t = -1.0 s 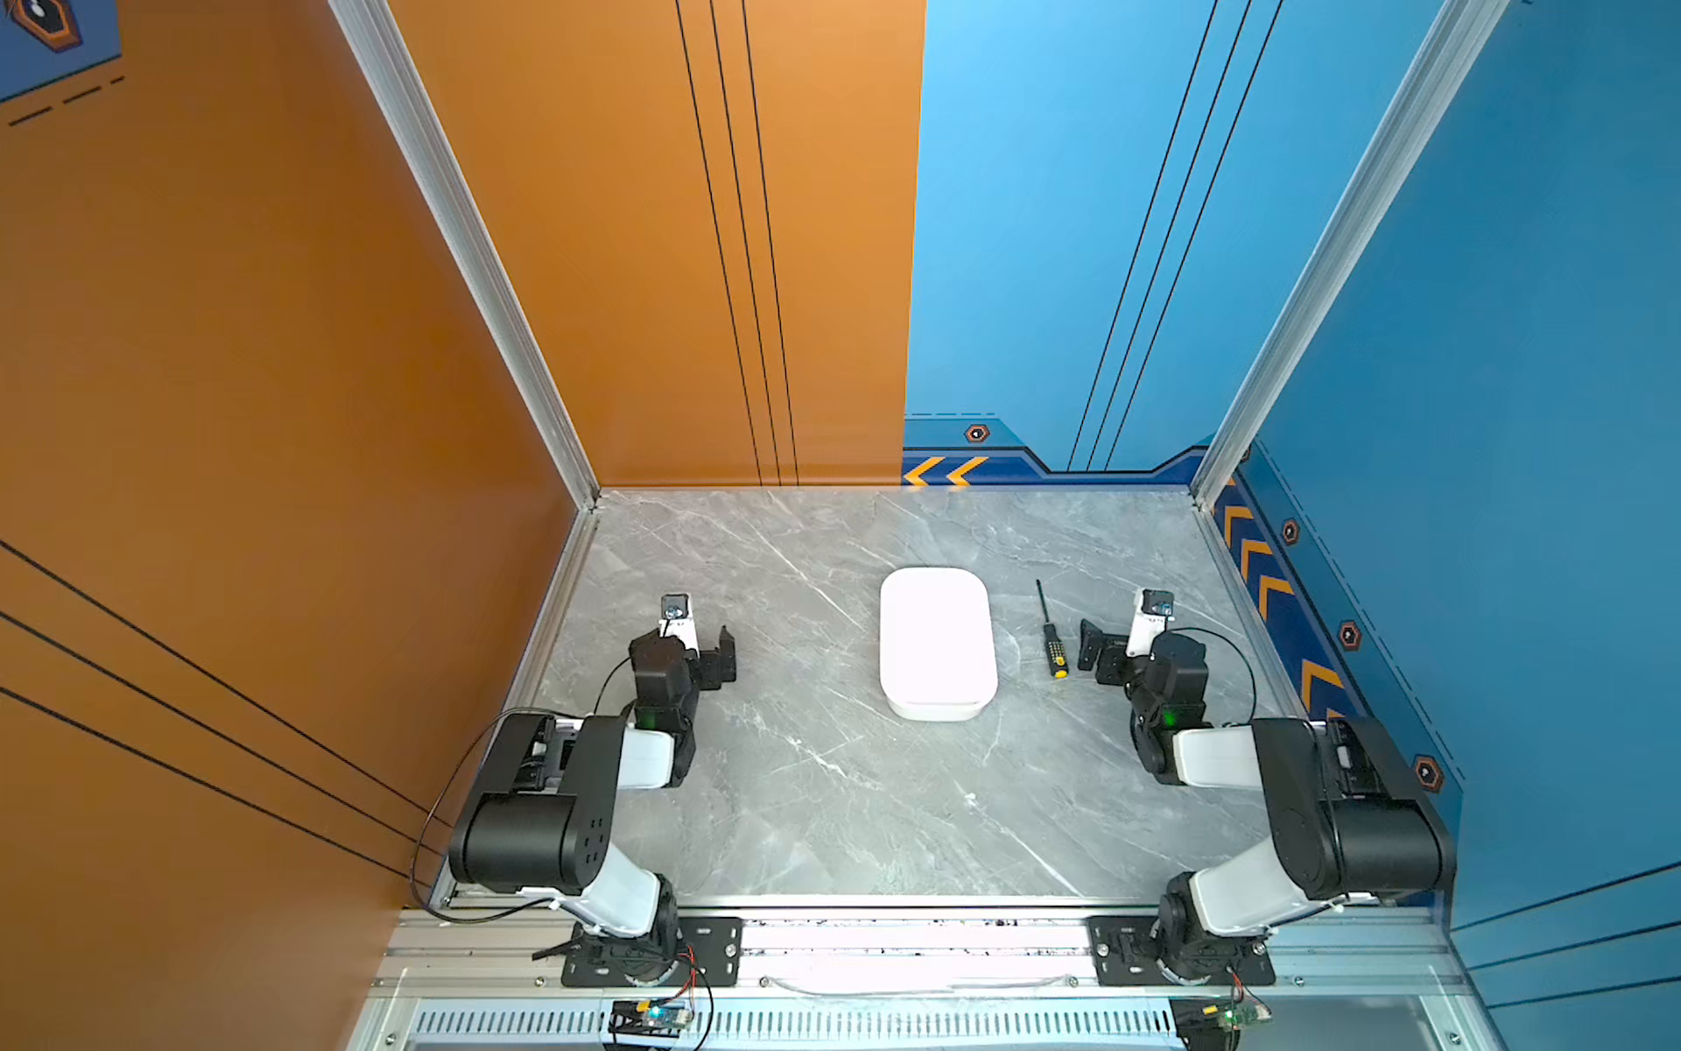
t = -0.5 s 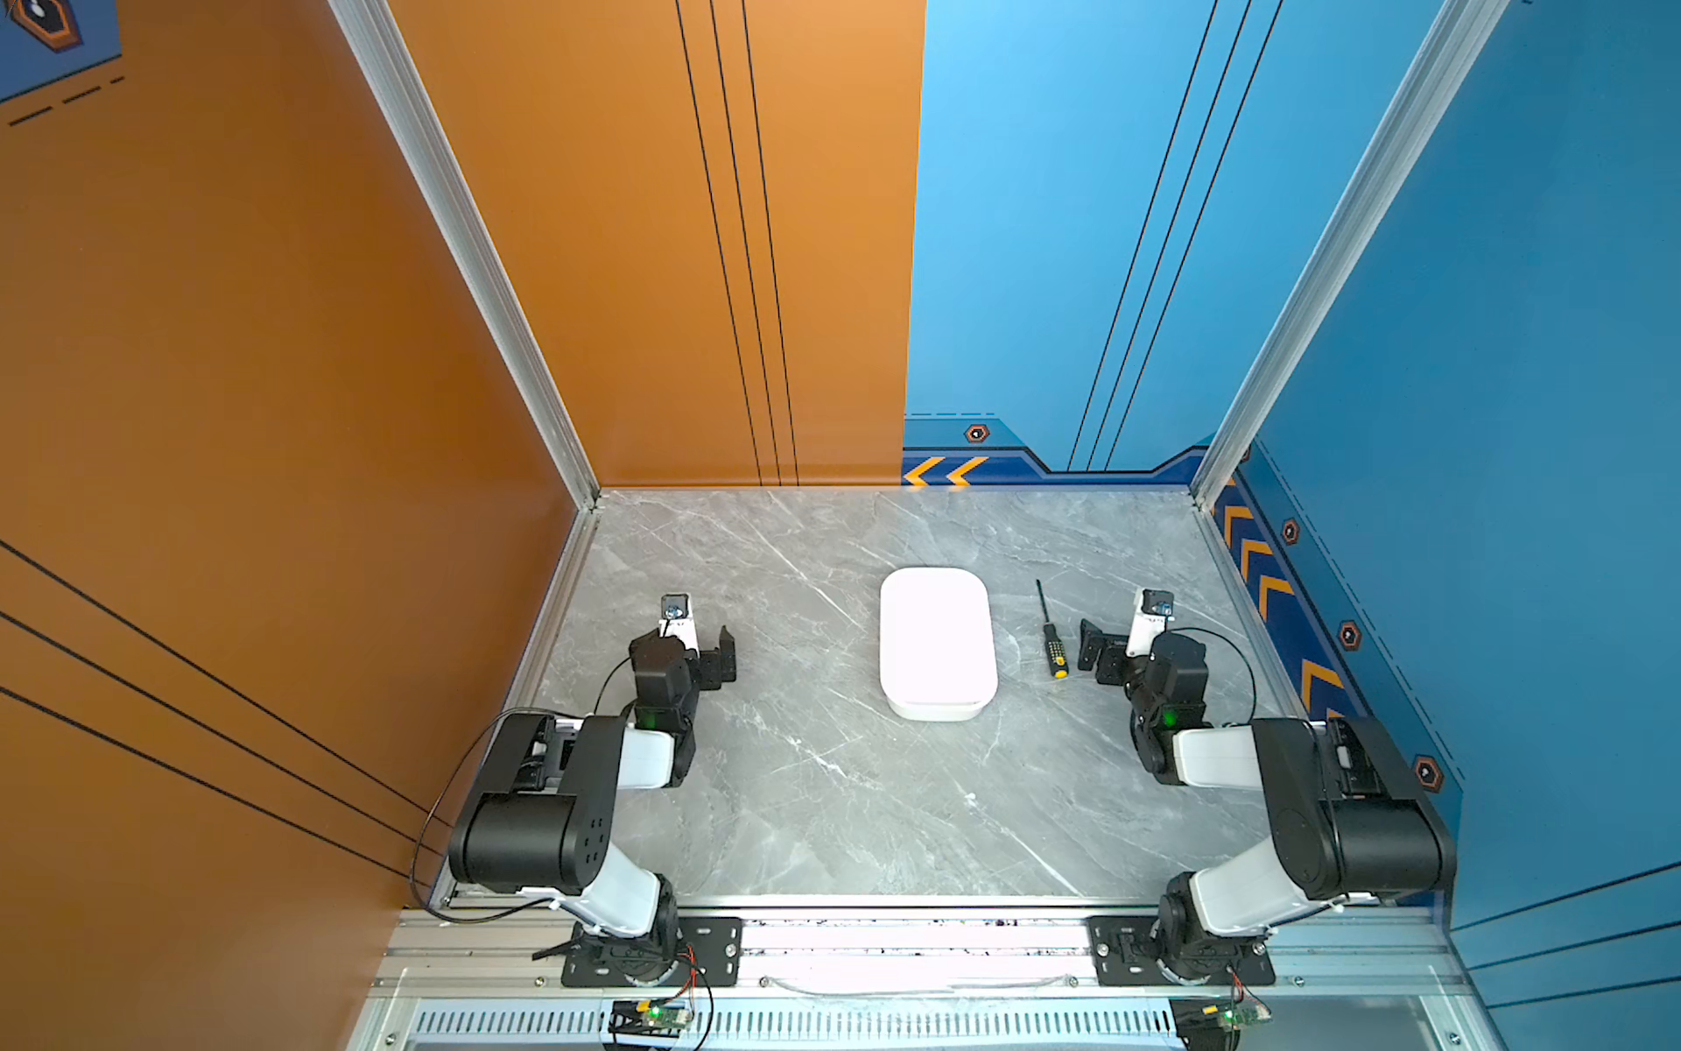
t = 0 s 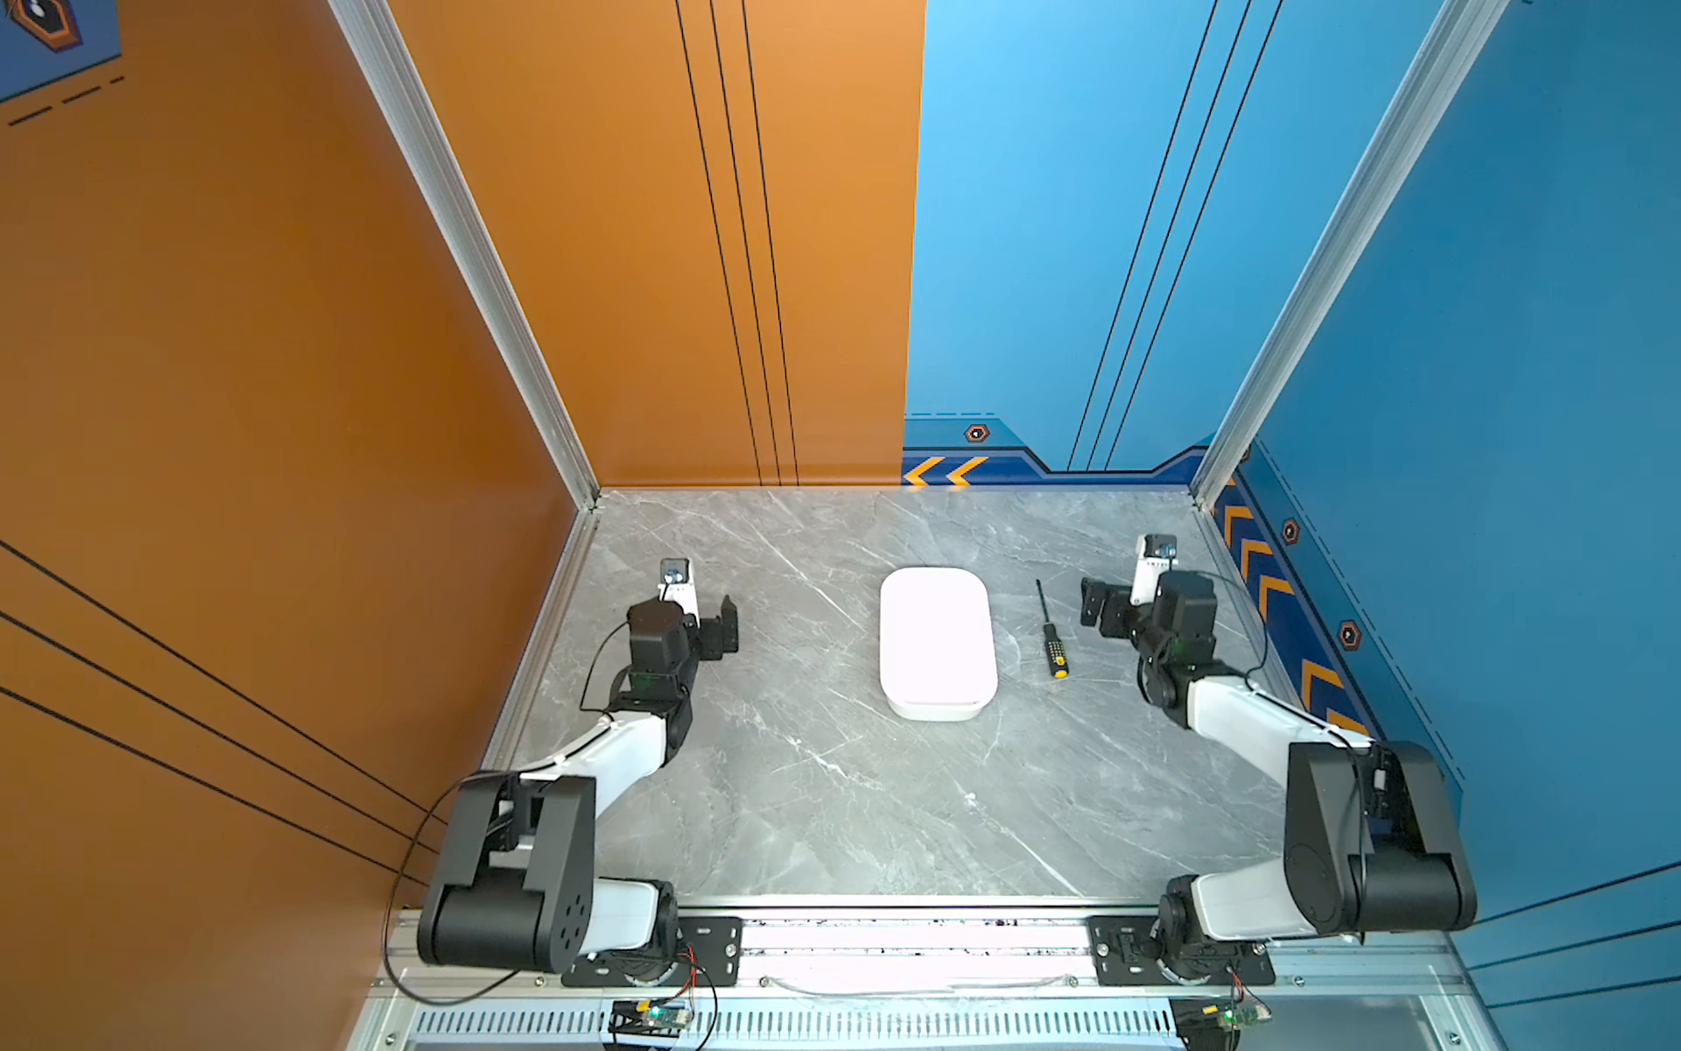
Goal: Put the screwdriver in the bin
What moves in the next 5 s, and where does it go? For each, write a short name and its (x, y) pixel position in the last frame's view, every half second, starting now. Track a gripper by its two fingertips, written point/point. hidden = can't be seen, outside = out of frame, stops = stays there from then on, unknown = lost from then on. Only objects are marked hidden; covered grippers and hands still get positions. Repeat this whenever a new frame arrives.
black and yellow screwdriver: (1051, 633) (1051, 633) (1051, 633) (1051, 633) (1051, 633) (1051, 633) (1047, 625) (1009, 599) (954, 620) (940, 635) (938, 646)
left gripper: (730, 615)/(728, 596) (780, 623)/(783, 591) (816, 651)/(834, 626) (845, 669)/(864, 647) (851, 676)/(868, 657) (851, 678)/(867, 660) (850, 680)/(866, 662) stops
right gripper: (1085, 599)/(1085, 578) (1030, 596)/(1038, 570) (1032, 652)/(1059, 650) (1032, 654)/(1065, 653) (1036, 654)/(1070, 654) (1040, 658)/(1071, 655) (1043, 656)/(1061, 654) (1005, 636)/(1024, 636) (945, 658)/(964, 658) (929, 668)/(950, 668) (926, 675)/(949, 675)

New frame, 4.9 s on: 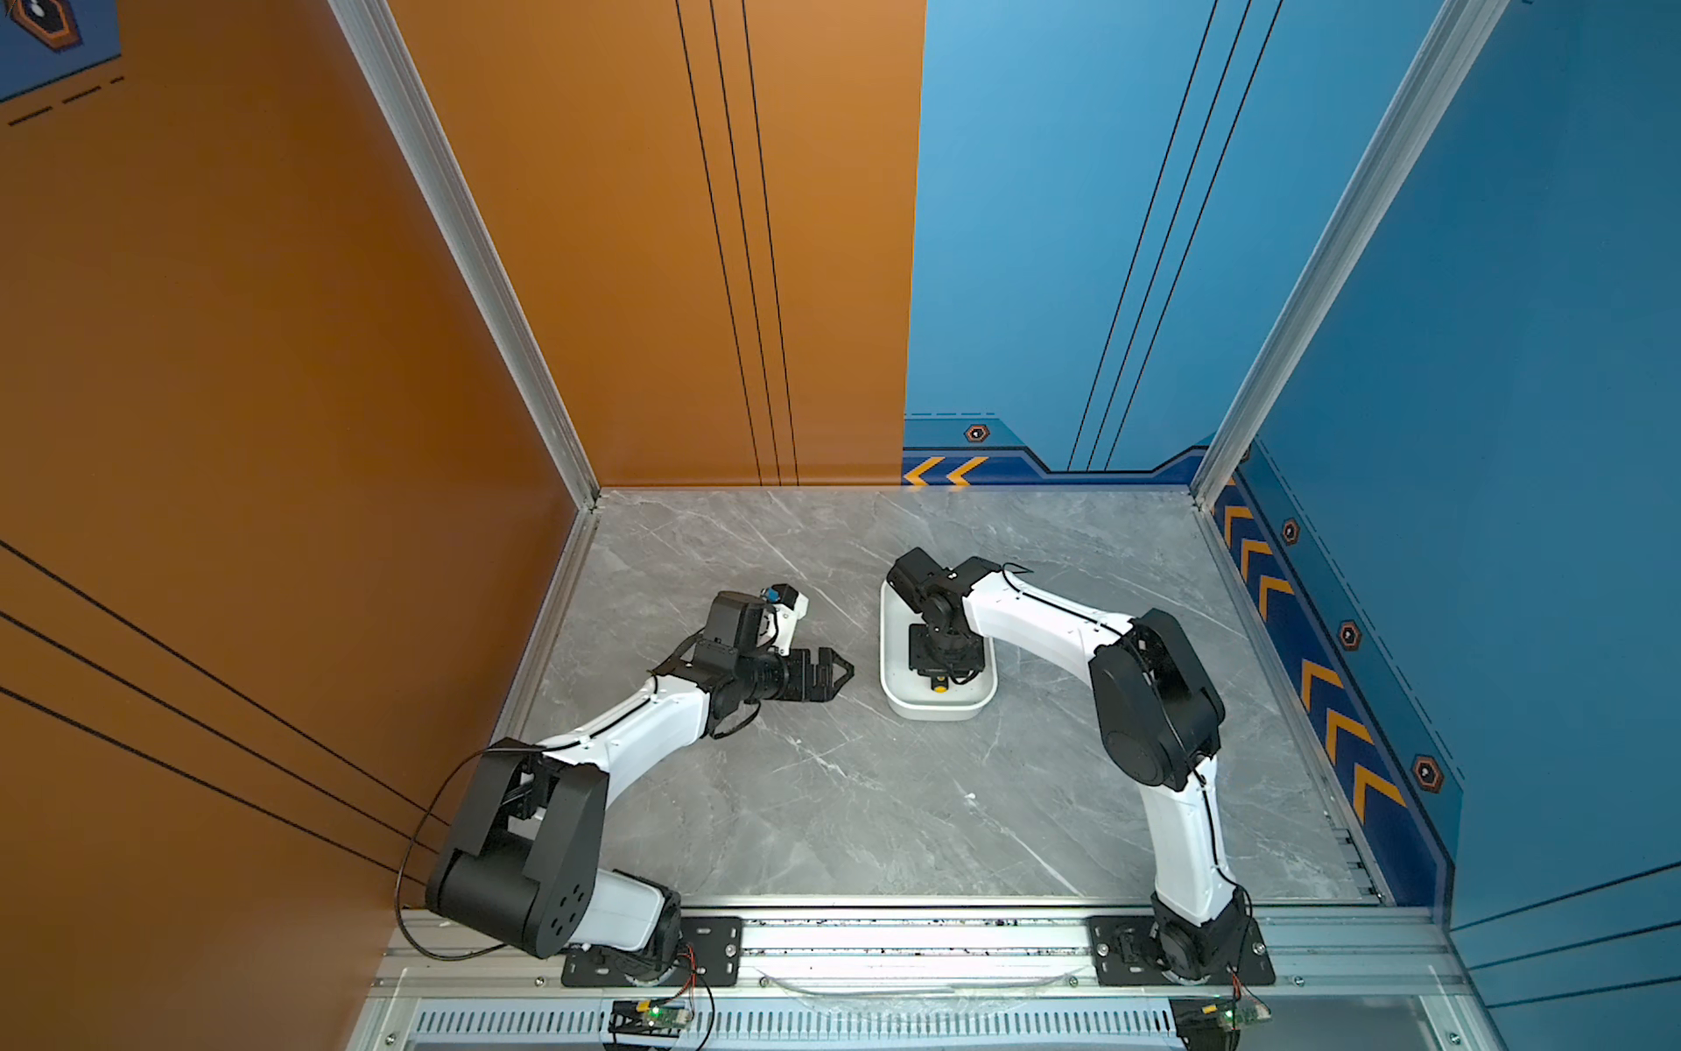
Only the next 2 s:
left gripper: (843, 688)/(856, 667) (838, 691)/(851, 670) (746, 652)/(746, 632) (717, 637)/(715, 619) (727, 643)/(725, 625)
right gripper: (927, 675)/(948, 675) (919, 670)/(956, 670) (1069, 621)/(1082, 599) (1123, 641)/(1127, 610) (1095, 663)/(1100, 630)

